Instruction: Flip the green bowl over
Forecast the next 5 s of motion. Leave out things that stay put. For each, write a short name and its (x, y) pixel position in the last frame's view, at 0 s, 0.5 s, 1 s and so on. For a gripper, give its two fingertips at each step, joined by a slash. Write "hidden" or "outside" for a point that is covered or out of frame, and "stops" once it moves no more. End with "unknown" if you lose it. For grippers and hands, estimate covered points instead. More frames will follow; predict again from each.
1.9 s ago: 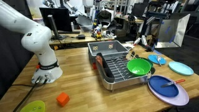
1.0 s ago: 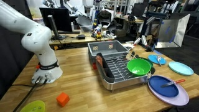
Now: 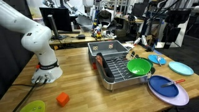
green bowl: (139, 67) (139, 67) (139, 67) (139, 67) (139, 67) (139, 67) (139, 67) (139, 67) (138, 61) (136, 54) (135, 51)
gripper: (163, 41)/(166, 48) (157, 43)/(159, 48) (154, 44)/(154, 49) (148, 55)/(144, 60) (148, 59)/(143, 64) (149, 62)/(144, 65) (147, 63)/(144, 65) (146, 64)/(145, 64) (145, 59)/(145, 59) (143, 49)/(143, 50) (141, 44)/(141, 44)

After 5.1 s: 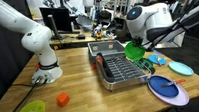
green bowl: (135, 51) (132, 52) (131, 53) (131, 53) (129, 54) (127, 57) (125, 57) (124, 61) (122, 64) stops
gripper: (141, 44)/(140, 44) (136, 44)/(136, 45) (135, 46)/(135, 46) (133, 46)/(133, 47) (132, 47)/(132, 48) (130, 49)/(130, 50) (130, 50)/(129, 53) (127, 50)/(125, 59) (121, 55)/(119, 64) (119, 54)/(119, 63) (126, 51)/(127, 57)

